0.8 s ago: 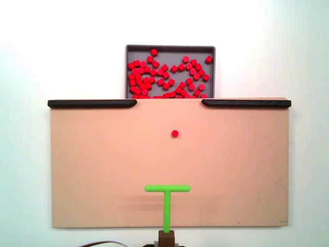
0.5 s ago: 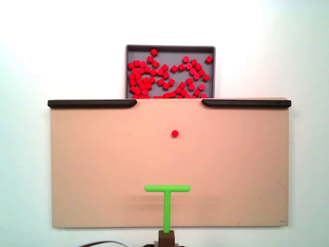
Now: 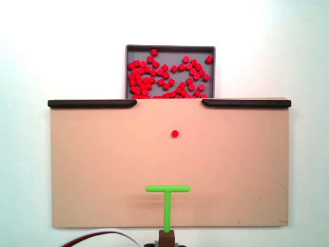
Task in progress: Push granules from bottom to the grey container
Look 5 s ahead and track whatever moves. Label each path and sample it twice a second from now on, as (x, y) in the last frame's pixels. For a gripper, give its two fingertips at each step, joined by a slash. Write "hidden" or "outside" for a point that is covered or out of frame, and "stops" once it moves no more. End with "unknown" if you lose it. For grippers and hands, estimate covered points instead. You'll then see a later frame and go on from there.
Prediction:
red cylindrical granule: (175, 134) (175, 134) (175, 134) (175, 134) (175, 134) (175, 134) (175, 134) (175, 134) (175, 134) (175, 129) (179, 103)
green T-shaped pusher with brown handle: (167, 217) (166, 217) (166, 217) (166, 217) (166, 212) (173, 208) (177, 201) (176, 189) (177, 188) (174, 168) (173, 136)
black robot gripper: (156, 243)/(177, 244) (155, 242)/(176, 244) (155, 242)/(175, 244) (155, 242)/(175, 244) (156, 234)/(175, 236) (163, 227)/(182, 229) (168, 220)/(186, 221) (169, 207)/(186, 208) (169, 206)/(186, 207) (166, 186)/(183, 186) (164, 153)/(181, 154)

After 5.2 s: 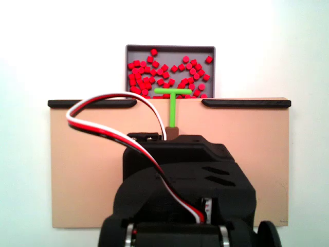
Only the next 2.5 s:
green T-shaped pusher with brown handle: (172, 119) (172, 122) (155, 148) (154, 188) (167, 203) (170, 204)
black robot gripper: (163, 137)/(180, 137) (163, 140)/(179, 140) (146, 168)/(165, 168) (144, 209)/(165, 209) (156, 224)/(176, 226) (158, 225)/(178, 227)

